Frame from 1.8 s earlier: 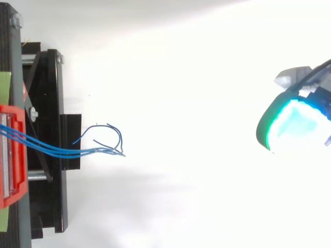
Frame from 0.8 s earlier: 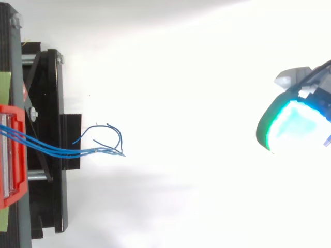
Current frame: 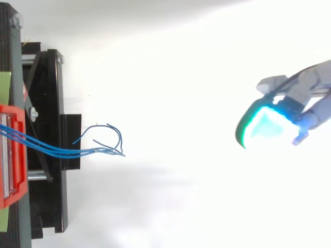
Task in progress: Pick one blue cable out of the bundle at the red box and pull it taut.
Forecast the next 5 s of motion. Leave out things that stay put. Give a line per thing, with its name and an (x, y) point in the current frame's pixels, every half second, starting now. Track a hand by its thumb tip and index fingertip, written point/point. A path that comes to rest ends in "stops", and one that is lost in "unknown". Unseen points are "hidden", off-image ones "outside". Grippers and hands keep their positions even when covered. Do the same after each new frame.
five-fingered robot hand: (330, 220)/(251, 153) (299, 199)/(190, 145) (232, 175)/(143, 136) (198, 166)/(123, 131) (179, 157)/(113, 126) (156, 151)/(99, 125) (123, 168)/(74, 146) (121, 181)/(82, 161) (115, 175)/(87, 161) (110, 172)/(86, 164) (109, 177)/(87, 172)

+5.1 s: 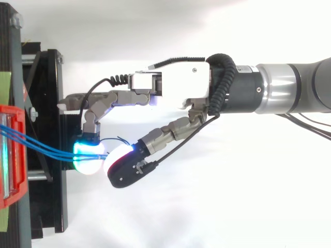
blue cable: (88, 155) (92, 151) (96, 147) (98, 145) (99, 143) (100, 142) (100, 142) (102, 141) (104, 140) (104, 136) (105, 135)
blue cable: (81, 157) (86, 154) (90, 150) (92, 149) (94, 147) (95, 146) (95, 147) (96, 145) (98, 145) (97, 140) (98, 139)
blue cable: (79, 160) (84, 157) (88, 154) (90, 152) (92, 150) (93, 149) (94, 150) (94, 149) (97, 150) (96, 145) (98, 144)
five-fingered robot hand: (109, 179)/(87, 173) (117, 180)/(92, 170) (124, 181)/(96, 166) (126, 180)/(99, 165) (127, 179)/(103, 164) (118, 168)/(105, 163) (125, 176)/(106, 165) (116, 165)/(106, 163) (113, 163)/(105, 162) (126, 168)/(109, 158) (125, 165)/(110, 156)

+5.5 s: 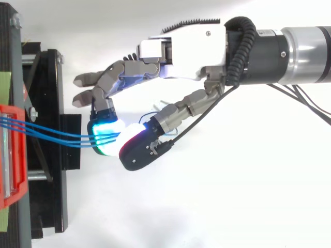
blue cable: (106, 135) (109, 127) (111, 124) (114, 127) (117, 129) (118, 129) (118, 128) (118, 129) (118, 127) (118, 127) (115, 119)
blue cable: (100, 139) (102, 134) (104, 132) (106, 134) (108, 136) (109, 137) (110, 138) (109, 142) (109, 145) (109, 147) (107, 131)
blue cable: (100, 144) (102, 135) (104, 133) (107, 135) (109, 137) (110, 138) (111, 138) (110, 142) (110, 147) (110, 149) (106, 133)
five-fingered robot hand: (119, 160)/(111, 155) (138, 151)/(124, 140) (138, 138)/(130, 133) (133, 135)/(129, 132) (133, 138)/(129, 131) (136, 139)/(134, 132) (136, 139)/(135, 132) (139, 142)/(134, 132) (144, 146)/(133, 132) (150, 150)/(131, 134) (147, 151)/(130, 134)

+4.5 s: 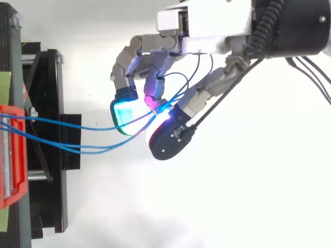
blue cable: (118, 127) (115, 119) (113, 118) (114, 118) (114, 117) (115, 116) (114, 115) (114, 115) (114, 114) (115, 113) (117, 111)
blue cable: (109, 147) (107, 131) (105, 130) (106, 131) (107, 133) (107, 132) (106, 129) (106, 128) (107, 128) (103, 133) (79, 152)
blue cable: (110, 149) (106, 133) (104, 132) (105, 134) (106, 135) (107, 136) (105, 131) (105, 131) (108, 131) (104, 137) (80, 167)
five-fingered robot hand: (150, 150)/(131, 134) (147, 151)/(130, 134) (130, 135)/(129, 134) (133, 137)/(129, 134) (135, 139)/(129, 134) (141, 142)/(130, 132) (147, 144)/(128, 131) (135, 139)/(127, 130) (132, 135)/(127, 130) (135, 137)/(128, 129) (146, 142)/(129, 128)

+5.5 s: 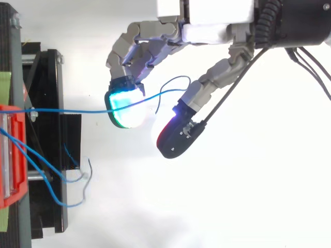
blue cable: (118, 109) (117, 110) (117, 109) (118, 111) (116, 112) (116, 112) (118, 110) (125, 104) (129, 100) (127, 100) (125, 101)
blue cable: (55, 171) (70, 159) (68, 163) (67, 162) (69, 161) (67, 162) (65, 162) (63, 173) (61, 178) stops
blue cable: (55, 198) (65, 180) (66, 182) (62, 184) (64, 183) (63, 183) (64, 183) (61, 187) stops
five-fingered robot hand: (158, 148)/(129, 127) (133, 130)/(126, 127) (131, 128)/(127, 126) (130, 130)/(125, 127) (129, 127)/(120, 125) (128, 125)/(120, 125) (129, 122)/(123, 123) (160, 114)/(155, 114) (173, 109)/(173, 110) (167, 110)/(165, 109) (163, 110)/(160, 110)

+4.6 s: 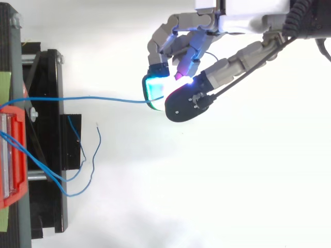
blue cable: (126, 101) (125, 101) (125, 101) (125, 101) (125, 102) (125, 102) (135, 108) (160, 120) (132, 179) (114, 184) (111, 181)
five-fingered robot hand: (165, 110)/(162, 110) (162, 110)/(159, 110) (162, 110)/(158, 109) (162, 110)/(158, 109) (162, 110)/(159, 110) (163, 110)/(159, 110) (177, 113)/(174, 113) (212, 120)/(209, 119) (197, 119)/(186, 116) (188, 117)/(175, 112) (188, 117)/(174, 112)

